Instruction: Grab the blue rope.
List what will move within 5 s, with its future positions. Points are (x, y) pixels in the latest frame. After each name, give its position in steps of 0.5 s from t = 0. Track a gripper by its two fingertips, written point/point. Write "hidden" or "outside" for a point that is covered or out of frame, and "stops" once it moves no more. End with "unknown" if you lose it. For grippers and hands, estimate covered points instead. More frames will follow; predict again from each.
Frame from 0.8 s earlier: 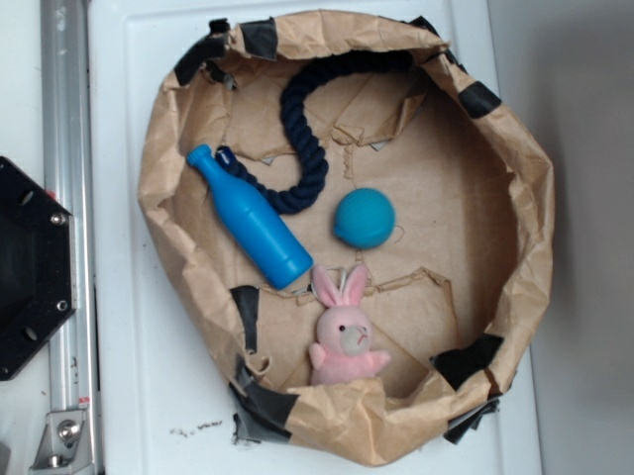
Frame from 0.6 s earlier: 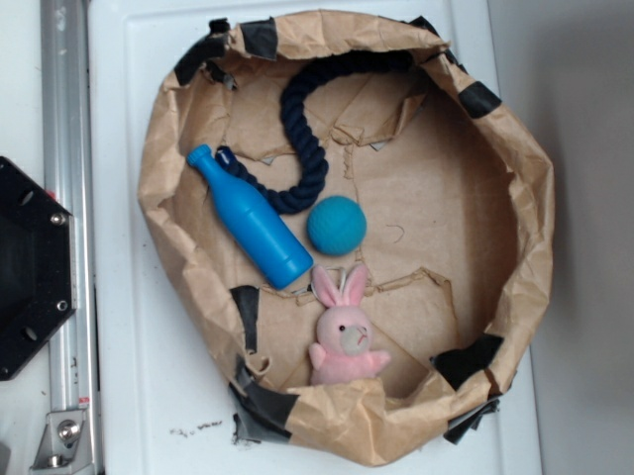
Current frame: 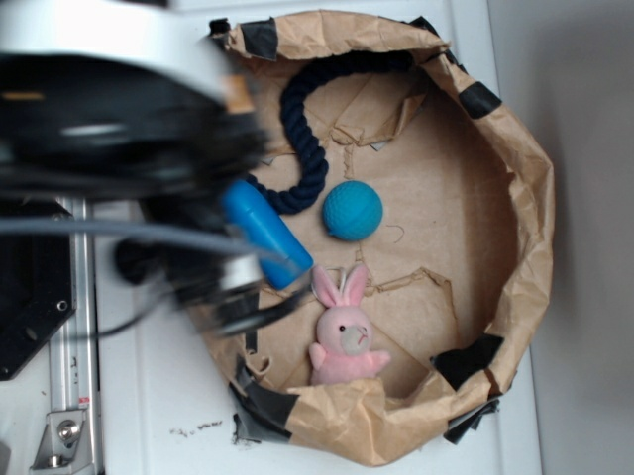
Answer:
teal ball: (352, 211) hidden hidden hidden (342, 227) (344, 230) (342, 229) (345, 215) (346, 214) (356, 212) (351, 211)
black robot gripper: (243, 269)/(243, 153) (354, 250)/(360, 146) (349, 237)/(351, 136) (345, 225)/(342, 125) (340, 244)/(341, 153) (342, 251)/(336, 163) (339, 249)/(330, 163) (342, 223)/(327, 136) (339, 208)/(320, 116) (333, 183)/(312, 94) (332, 166)/(309, 81)

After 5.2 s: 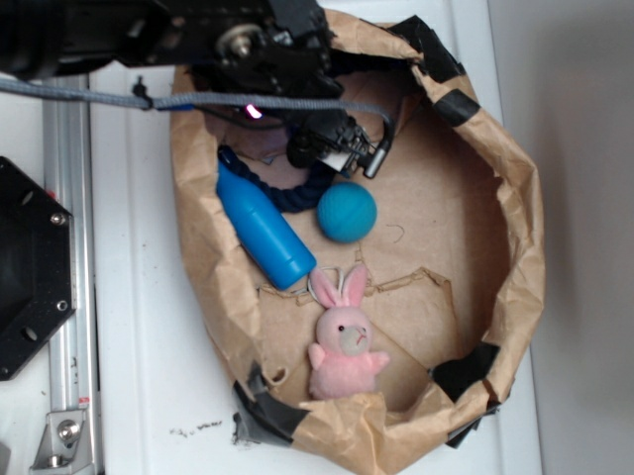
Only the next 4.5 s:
dark blue rope: (309, 132) (309, 132) (314, 133) (327, 135) (332, 135) (332, 134) (332, 135) (333, 144) (341, 174) (341, 174)
teal ball: (347, 212) (345, 215) (350, 215) (353, 216) (356, 217) (356, 217) (356, 217) (353, 227) (343, 271) (343, 271)
black robot gripper: (332, 161)/(309, 77) (340, 149)/(316, 67) (362, 168)/(337, 81) (386, 170)/(362, 92) (386, 165)/(364, 89) (381, 137)/(371, 103) (380, 132)/(372, 110) (383, 148)/(377, 128) (391, 213)/(387, 192) (396, 213)/(392, 192)

